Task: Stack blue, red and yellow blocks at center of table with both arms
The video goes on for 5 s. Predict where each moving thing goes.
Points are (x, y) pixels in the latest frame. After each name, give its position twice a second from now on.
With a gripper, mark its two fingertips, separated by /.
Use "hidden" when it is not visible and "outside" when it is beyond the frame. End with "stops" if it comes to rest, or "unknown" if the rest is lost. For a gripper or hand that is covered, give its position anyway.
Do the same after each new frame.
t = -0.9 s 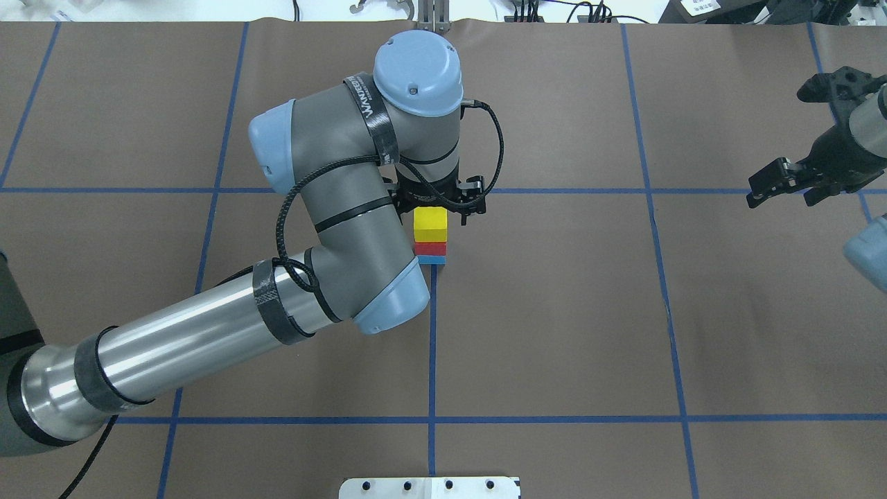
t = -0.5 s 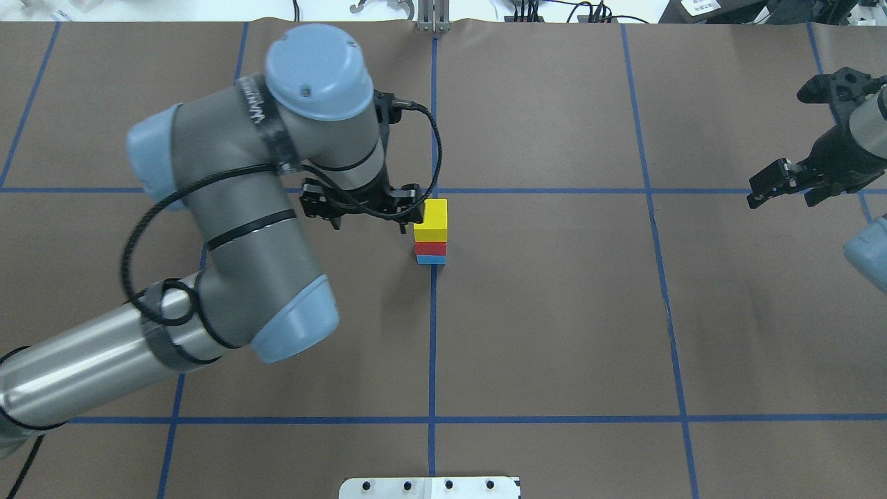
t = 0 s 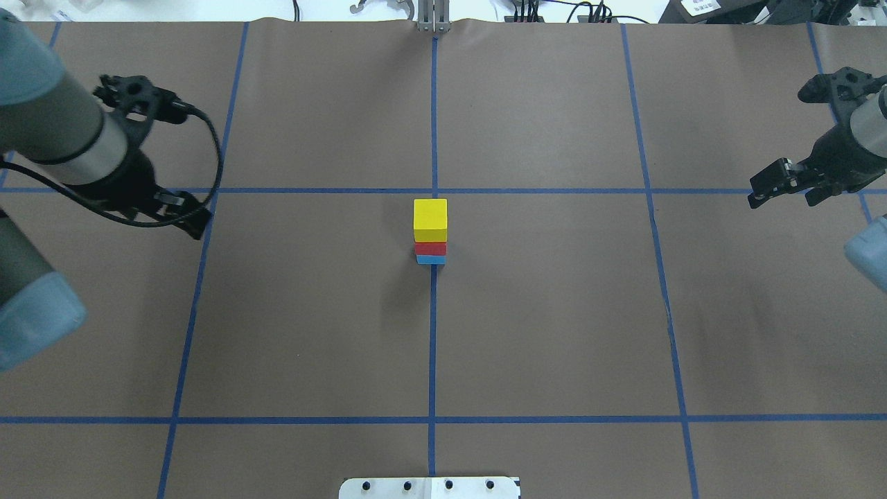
robot's left gripper: (141, 215)/(201, 233) outside outside outside outside outside outside outside outside outside outside
robot's right gripper: (752, 204)/(806, 201) (753, 202)/(807, 200) (824, 183)/(878, 185) (881, 177)/outside (883, 178)/outside (883, 178)/outside (883, 178)/outside (883, 179)/outside (884, 180)/outside outside outside

